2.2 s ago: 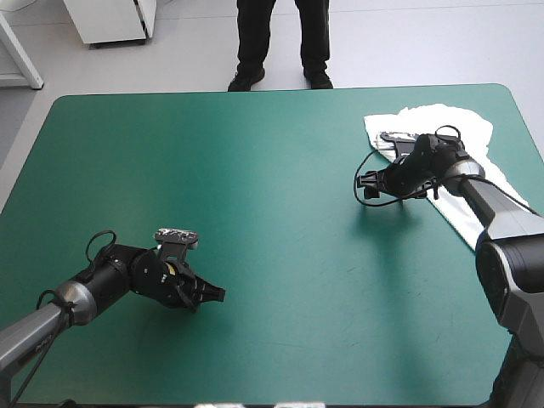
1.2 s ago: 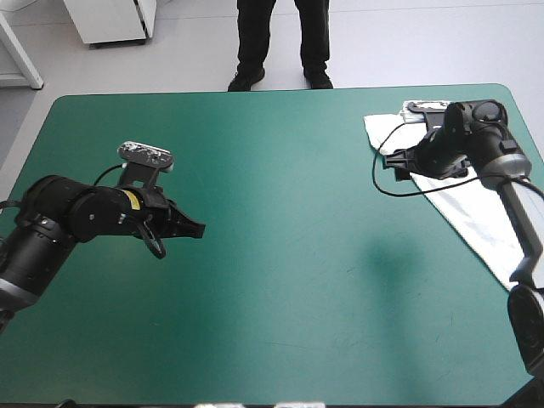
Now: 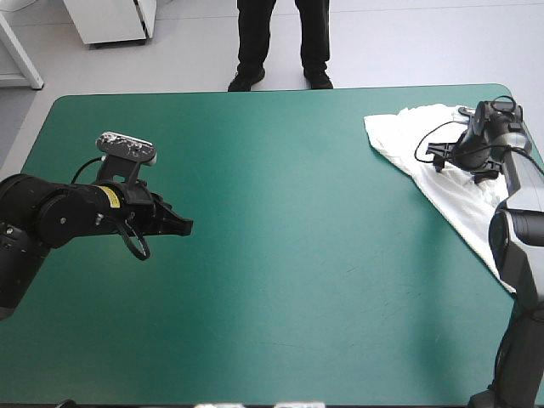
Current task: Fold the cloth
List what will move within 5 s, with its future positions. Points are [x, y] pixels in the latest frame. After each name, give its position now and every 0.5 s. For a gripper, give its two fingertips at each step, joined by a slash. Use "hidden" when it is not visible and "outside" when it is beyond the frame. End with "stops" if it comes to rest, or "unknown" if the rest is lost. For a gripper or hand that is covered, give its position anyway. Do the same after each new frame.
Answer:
white T-shirt: [473, 182] [469, 183] [407, 203] [317, 232] [294, 247] stops
left gripper: [165, 229]/[169, 230] [166, 228]/[170, 229] [166, 228]/[170, 229] [165, 228]/[170, 229] [155, 236]/[159, 237] [153, 236]/[158, 237] [154, 227]/[166, 229] [162, 203]/[189, 209] [172, 207]/[198, 213] [182, 211]/[207, 216] [197, 215]/[212, 218]
right gripper: [439, 171]/[477, 182] [449, 174]/[454, 175] [341, 199]/[346, 197] [261, 244]/[266, 241] [241, 257]/[255, 250] [309, 217]/[342, 207] [417, 198]/[454, 197] [445, 220]/[483, 224] stops

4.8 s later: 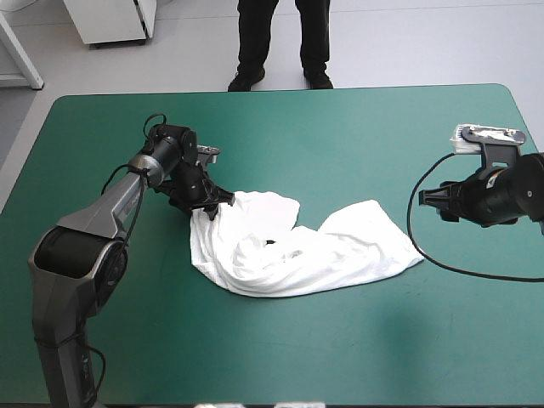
white T-shirt: [294, 248] [294, 248] [294, 248] [294, 248] [293, 247] [274, 225] [285, 206] [276, 156] [302, 218] [299, 266] [300, 274]
left gripper: [189, 213]/[212, 218] [207, 218]/[211, 218] [207, 218]/[211, 218] [207, 218]/[211, 218] [207, 218]/[211, 218] [169, 180]/[173, 180] [113, 148]/[118, 149] [5, 58]/[10, 58] [32, 58]/[38, 58] [147, 127]/[152, 127] [202, 148]/[206, 149]
right gripper: [445, 219]/[484, 223] [435, 225]/[472, 228] [406, 251]/[438, 252] [404, 256]/[428, 260] [411, 258]/[415, 259] [422, 207]/[427, 207] [450, 153]/[456, 154] outside outside [425, 167]/[430, 168] [403, 162]/[408, 163]

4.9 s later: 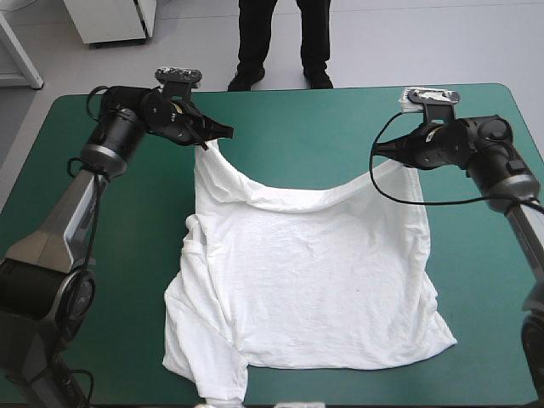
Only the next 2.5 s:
left gripper: [199, 145]/[203, 145] [211, 159]/[216, 160] [201, 152]/[223, 155] [154, 136]/[181, 138] [138, 245]/[166, 248] [150, 274]/[181, 277]
right gripper: [405, 165]/[410, 166] [399, 154]/[404, 155] [391, 164]/[420, 165] [421, 149]/[456, 153] [433, 195]/[470, 199] [434, 202]/[472, 207]

